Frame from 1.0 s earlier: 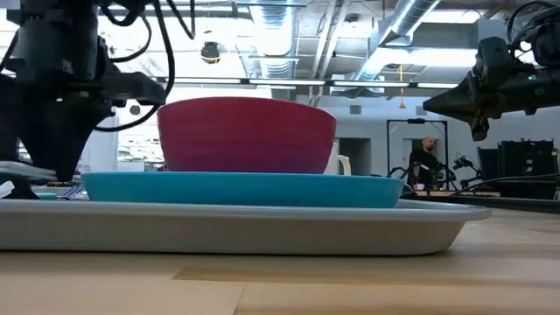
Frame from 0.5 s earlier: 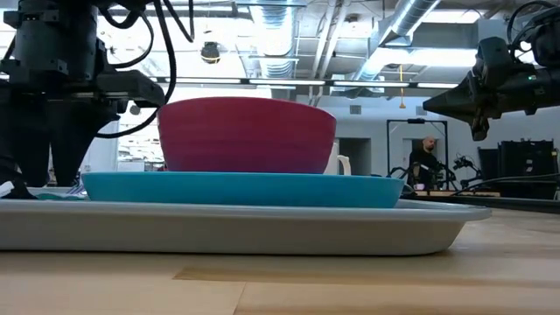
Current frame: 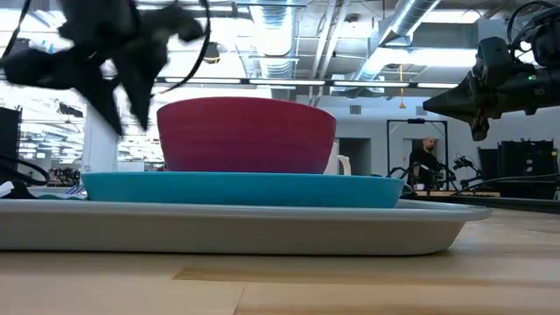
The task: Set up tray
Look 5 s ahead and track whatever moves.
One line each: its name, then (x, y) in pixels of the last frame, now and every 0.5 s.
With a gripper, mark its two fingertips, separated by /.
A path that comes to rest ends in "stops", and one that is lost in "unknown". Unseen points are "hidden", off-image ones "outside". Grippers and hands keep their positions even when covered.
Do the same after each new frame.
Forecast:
robot's left gripper: (124, 142)/(141, 137) outside outside outside (99, 141)/(101, 139) (100, 176)/(103, 175) (102, 178)/(105, 177) (93, 193)/(94, 193) (108, 191)/(110, 190) (135, 163)/(137, 161) (165, 7)/(163, 1)

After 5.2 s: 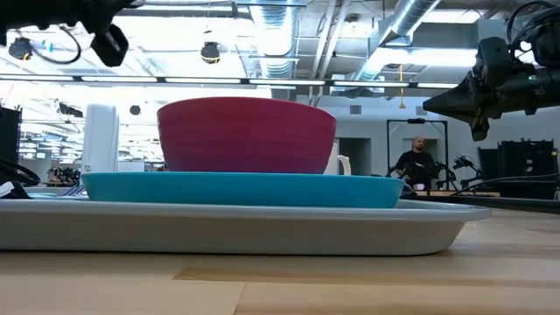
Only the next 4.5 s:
robot's left gripper: outside outside (127, 32)/(124, 27) (136, 68)/(133, 65) stops

